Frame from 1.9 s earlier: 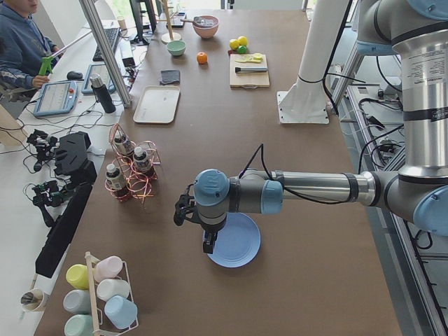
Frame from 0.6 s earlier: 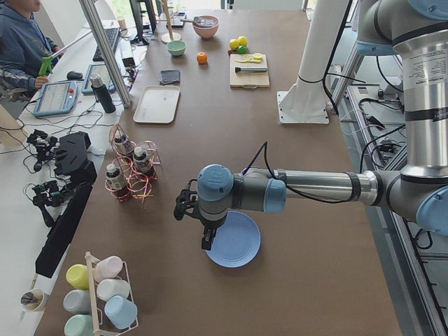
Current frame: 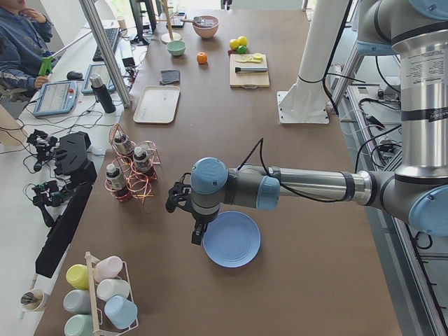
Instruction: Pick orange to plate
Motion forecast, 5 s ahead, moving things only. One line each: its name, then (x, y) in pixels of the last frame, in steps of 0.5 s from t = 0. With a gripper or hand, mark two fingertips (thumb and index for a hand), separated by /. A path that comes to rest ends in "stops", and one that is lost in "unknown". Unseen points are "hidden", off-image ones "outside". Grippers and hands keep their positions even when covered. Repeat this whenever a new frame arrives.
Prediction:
blue plate: (232, 239) (232, 239) (232, 239) (232, 239) (232, 239) (232, 239) (232, 239) (222, 216) (212, 190) (202, 165) (205, 137)
robot's left gripper: (200, 239)/(208, 215) (192, 234)/(203, 211) (197, 252)/(206, 228) (213, 280)/(220, 255) (224, 282)/(230, 257) (228, 278)/(234, 255) (228, 275)/(235, 254) (229, 269)/(232, 259) (220, 243)/(220, 241) (200, 193)/(200, 192) (206, 135)/(206, 134)
robot's right gripper: (225, 6)/(221, 1) (224, 6)/(220, 1) (219, 16)/(218, 11) (216, 32)/(215, 26) (215, 34)/(214, 28) stops

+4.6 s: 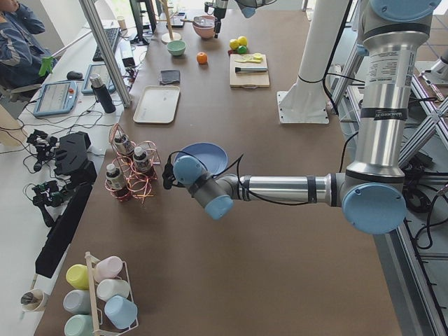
blue plate: (201, 162) (205, 134) (210, 105) (211, 100) stops
robot's left gripper: (199, 187)/(199, 186) (208, 131)/(208, 130) (211, 113)/(211, 112) (211, 112)/(211, 111) (198, 134)/(198, 118) (188, 180)/(192, 160) (182, 219)/(191, 197) (185, 227)/(195, 204) stops
robot's right gripper: (213, 35)/(212, 29) (213, 35)/(212, 29) (213, 35)/(212, 29) (213, 35)/(212, 29) (208, 36)/(208, 29) (198, 40)/(198, 32) (191, 46)/(192, 38) (194, 52)/(194, 44) (197, 56)/(198, 49) (199, 58)/(199, 51) (199, 60)/(199, 53)

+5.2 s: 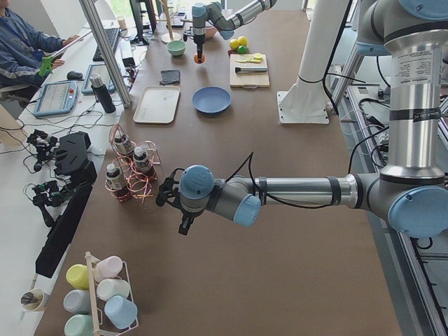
orange: (199, 58) (203, 75) (207, 91) (209, 95) (211, 98) stops
hand on the left: (59, 57)/(65, 62) (57, 59)/(61, 64) (54, 61)/(58, 65) (54, 61)/(58, 65) (54, 61)/(58, 64) (53, 61)/(57, 65) (53, 62)/(57, 65) (53, 62)/(56, 66) (53, 62)/(57, 66) (57, 62)/(62, 64) (61, 61)/(68, 63)
robot's left gripper: (186, 228)/(196, 204) (187, 228)/(196, 205) (189, 230)/(198, 207) (189, 230)/(198, 207) (190, 231)/(198, 207) (190, 232)/(198, 208) (200, 244)/(206, 220) (206, 246)/(211, 222) (206, 248)/(213, 223) (206, 252)/(212, 227) (208, 255)/(214, 230)
robot's right gripper: (197, 59)/(197, 53) (195, 72)/(198, 66) (203, 93)/(207, 85) (206, 99)/(210, 91) (207, 100)/(210, 91) (193, 81)/(196, 73) (186, 48)/(187, 40) (195, 22)/(193, 16) (210, 14)/(209, 7) (216, 14)/(215, 8) (217, 14)/(217, 8)

